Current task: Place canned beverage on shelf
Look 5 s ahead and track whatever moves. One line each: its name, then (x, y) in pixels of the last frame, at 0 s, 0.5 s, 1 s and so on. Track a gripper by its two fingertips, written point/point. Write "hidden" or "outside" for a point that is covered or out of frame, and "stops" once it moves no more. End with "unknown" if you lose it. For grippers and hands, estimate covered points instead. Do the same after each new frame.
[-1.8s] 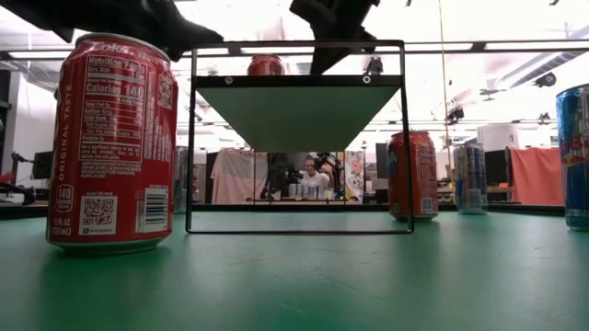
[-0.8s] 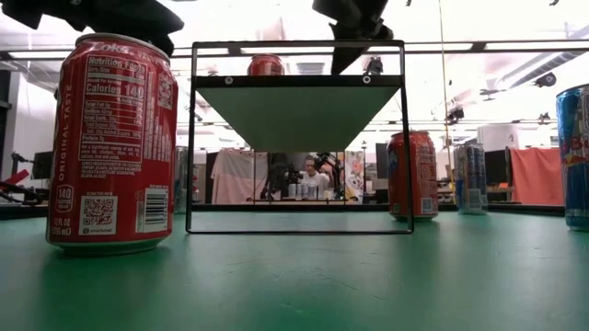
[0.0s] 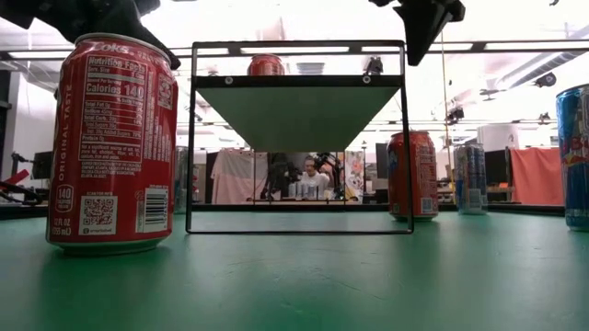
blue and silver Red Bull can: (583, 157) (583, 157) (583, 157) (583, 157) (583, 157) (583, 157) (583, 157) (532, 112) (453, 44) hidden hidden
robot's left gripper: (177, 63)/(177, 63) (183, 64)/(183, 64) (189, 59)/(189, 59) (191, 55)/(191, 55) (191, 55)/(191, 55) (191, 55)/(191, 55) (191, 55)/(191, 55) (191, 54)/(191, 54) (201, 25)/(201, 25) outside outside
robot's right gripper: (415, 65)/(415, 65) (429, 40)/(429, 40) (502, 20)/(502, 20) (542, 21)/(542, 21) (585, 34)/outside outside outside (562, 111)/outside outside outside outside

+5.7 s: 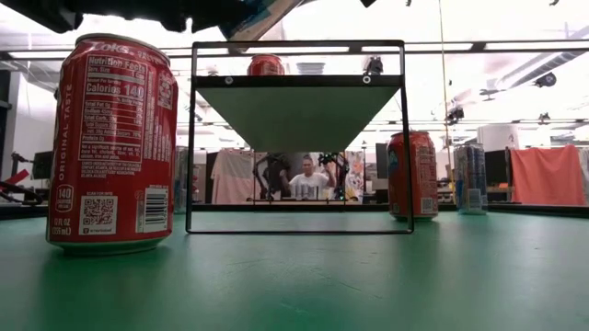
blue and silver Red Bull can: (265, 6) (261, 6) (258, 5) (255, 3) (239, 1) hidden hidden hidden hidden hidden hidden
robot's left gripper: (245, 4)/(249, 8) (255, 17)/(261, 22) (260, 15)/(265, 18) (260, 12)/(264, 12) outside outside outside outside outside outside outside
robot's right gripper: outside/(290, 4) outside/(287, 3) outside/(287, 2) outside/(288, 3) outside outside outside outside outside stops

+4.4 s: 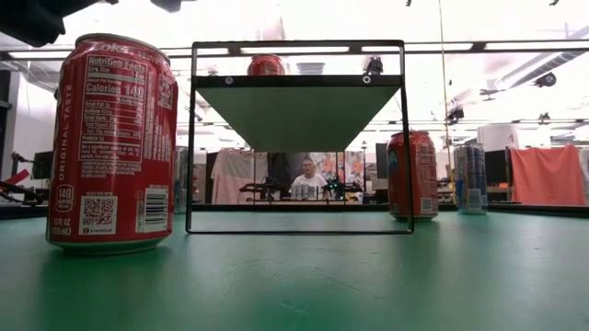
robot's left gripper: outside outside outside outside outside outside outside outside outside outside (189, 4)/(178, 1)
robot's right gripper: outside outside outside outside (271, 22)/(290, 34) (276, 40)/(296, 51) (273, 46)/(293, 56) (271, 51)/(293, 61) (267, 45)/(298, 59) (279, 10)/(308, 30) outside/(328, 12)

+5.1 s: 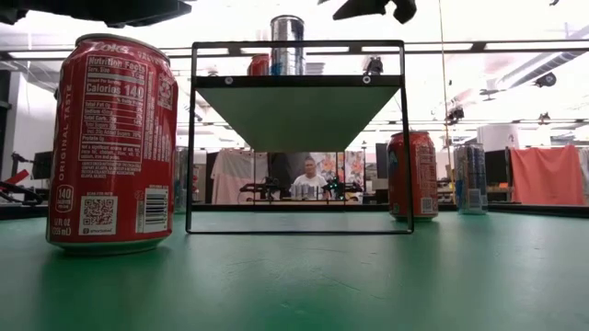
blue and silver Red Bull can: (288, 56) (288, 56) (283, 55) (278, 55) (272, 54) (267, 53) (267, 53) (266, 54) (265, 56) stops
robot's left gripper: (188, 7)/(176, 6) (185, 12)/(172, 11) (186, 13)/(173, 12) (186, 5)/(174, 3) outside outside outside/(176, 4) outside outside outside/(179, 0) outside/(179, 0)
robot's right gripper: (316, 7)/(331, 18) (312, 55)/(313, 55) (301, 60)/(301, 60) (298, 58)/(298, 59) (288, 67)/(289, 67) (302, 12)/(303, 12) (280, 38)/(280, 39) (269, 35)/(270, 35) (271, 43)/(272, 43) (265, 50)/(266, 50) (261, 64)/(261, 64)

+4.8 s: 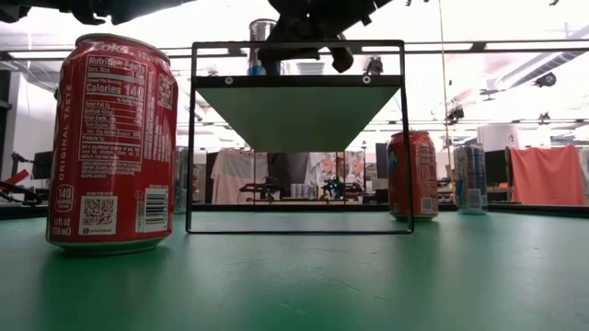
robot's left gripper: outside/(179, 1) outside/(179, 1) (208, 24)/(197, 29) (233, 53)/(233, 53) (242, 60)/(242, 60) (242, 59)/(242, 59) (241, 59)/(241, 59) (233, 47)/(233, 47) (212, 25)/(212, 25) (207, 24)/(207, 24) (205, 18)/(205, 18)
robot's right gripper: (261, 59)/(261, 60) (268, 55)/(269, 55) (290, 62)/(290, 62) (290, 64)/(290, 64) (289, 63)/(290, 64) (282, 62)/(282, 62) (277, 59)/(278, 59) (291, 42)/(292, 42) (318, 38)/(318, 38) (325, 25)/(325, 25) (371, 65)/(372, 65)

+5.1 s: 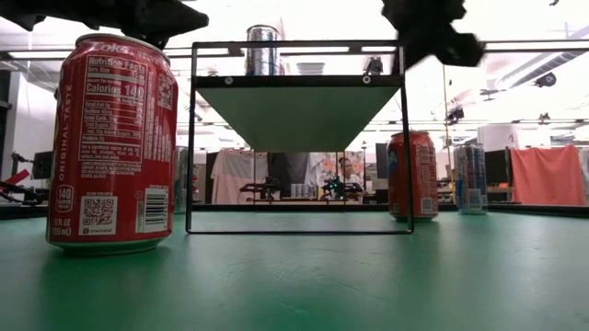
robot's left gripper: (205, 18)/(205, 18) (206, 1)/(206, 1) outside outside outside outside outside outside outside outside outside
robot's right gripper: (392, 75)/(392, 75) (492, 53)/(493, 54) outside outside outside outside outside outside outside outside outside

